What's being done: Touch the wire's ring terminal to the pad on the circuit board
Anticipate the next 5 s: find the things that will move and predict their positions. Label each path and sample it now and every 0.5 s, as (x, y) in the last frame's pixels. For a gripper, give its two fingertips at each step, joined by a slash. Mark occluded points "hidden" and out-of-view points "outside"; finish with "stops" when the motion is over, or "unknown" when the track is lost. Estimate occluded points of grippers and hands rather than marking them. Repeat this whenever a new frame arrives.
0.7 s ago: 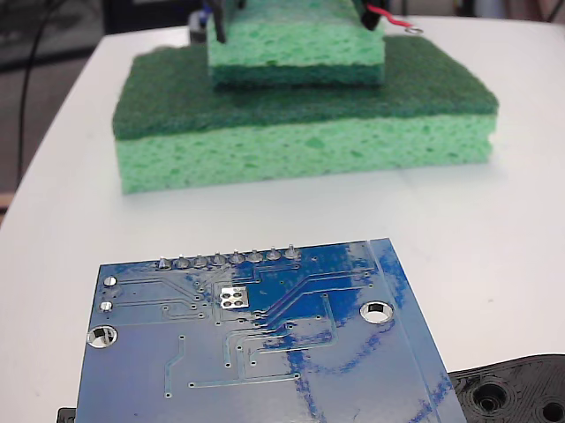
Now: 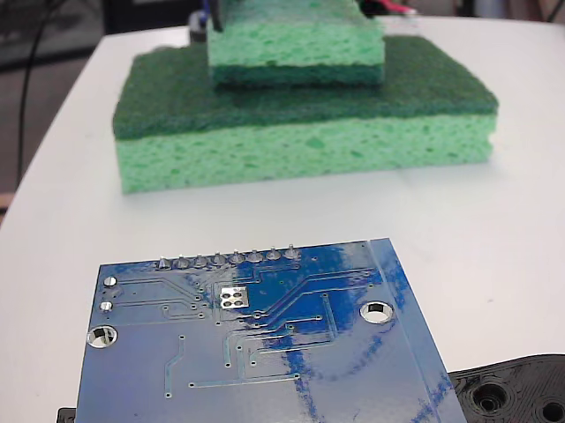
red wire with ring terminal: (397, 8) hidden hidden hidden (248, 177) (237, 218) (233, 182) (233, 93) hidden hidden hidden
black robot gripper: (218, 31)/(368, 17) outside outside outside (27, 184)/(244, 136) (34, 207)/(236, 167) (30, 181)/(231, 142) (19, 122)/(230, 77) outside outside (259, 17)/(405, 4)

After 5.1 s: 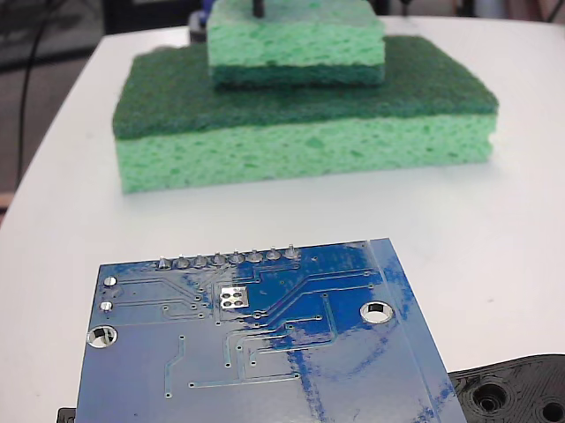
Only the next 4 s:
black robot gripper: (259, 17)/(405, 4) (225, 40)/(374, 36) stops

